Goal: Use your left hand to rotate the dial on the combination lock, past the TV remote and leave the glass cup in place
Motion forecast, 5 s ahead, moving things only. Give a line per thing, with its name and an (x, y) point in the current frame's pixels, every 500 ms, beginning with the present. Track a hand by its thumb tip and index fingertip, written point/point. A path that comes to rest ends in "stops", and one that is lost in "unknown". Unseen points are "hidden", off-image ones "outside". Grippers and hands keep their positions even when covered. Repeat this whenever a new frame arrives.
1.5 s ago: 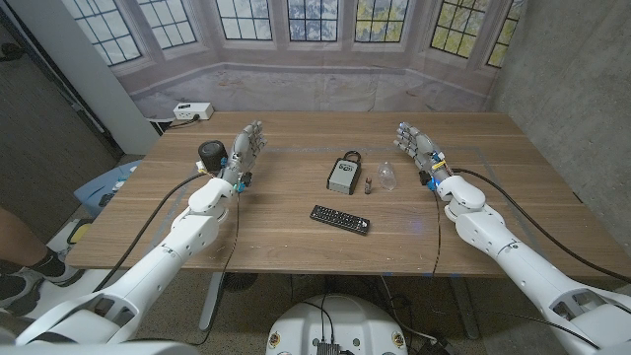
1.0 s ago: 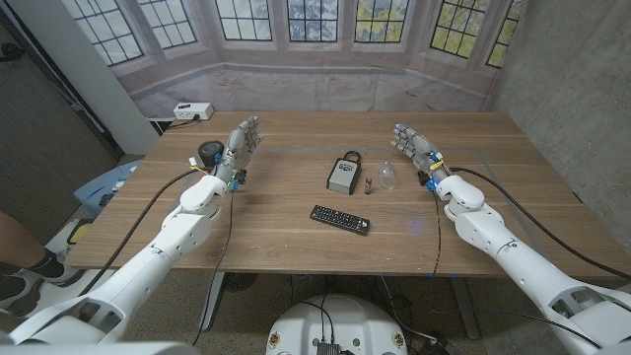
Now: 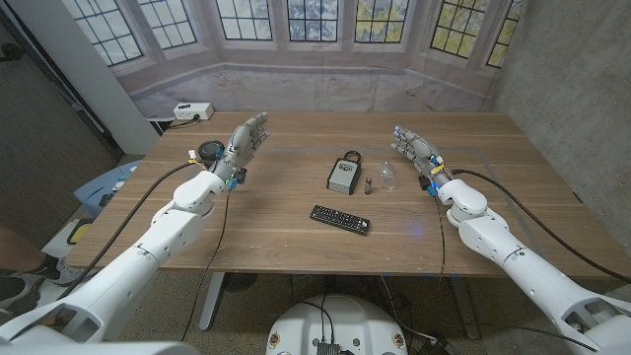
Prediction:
left robot hand: (254, 119)/(264, 112) (264, 119)/(274, 112) (273, 119)/(284, 111) (282, 118)/(294, 110) (293, 119)/(305, 112) (304, 120)/(316, 114) (314, 123)/(326, 118) (324, 128)/(334, 124) (332, 134)/(341, 130) (338, 138)/(345, 134) (344, 143)/(349, 138)
right robot hand: (397, 128)/(393, 133) (399, 126)/(395, 130) (401, 123)/(397, 128) (403, 120)/(398, 125) (408, 118)/(403, 123) (413, 115)/(408, 120) (418, 113)/(413, 118) (423, 111)/(418, 116) (428, 110)/(423, 115) (430, 112)/(426, 117) (433, 114)/(428, 120)

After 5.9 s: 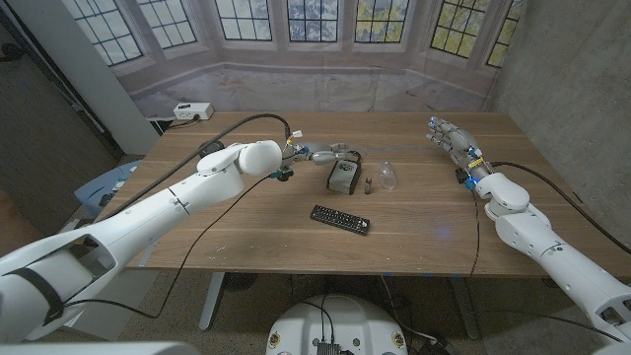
left robot hand: (352, 157)/(349, 147) (349, 160)/(350, 150) (351, 161)/(351, 152) (353, 163)/(353, 153) (359, 163)/(355, 154) (361, 164)/(356, 154) (362, 165)/(357, 155) (361, 165)/(357, 156) (360, 166)/(356, 158) stops
right robot hand: (434, 119)/(429, 124) (435, 122)/(430, 127) (436, 124)/(432, 129) (438, 125)/(433, 130) (438, 126)/(434, 131) (439, 127)/(434, 132) (440, 127)/(436, 132) (442, 128)/(438, 133) stops

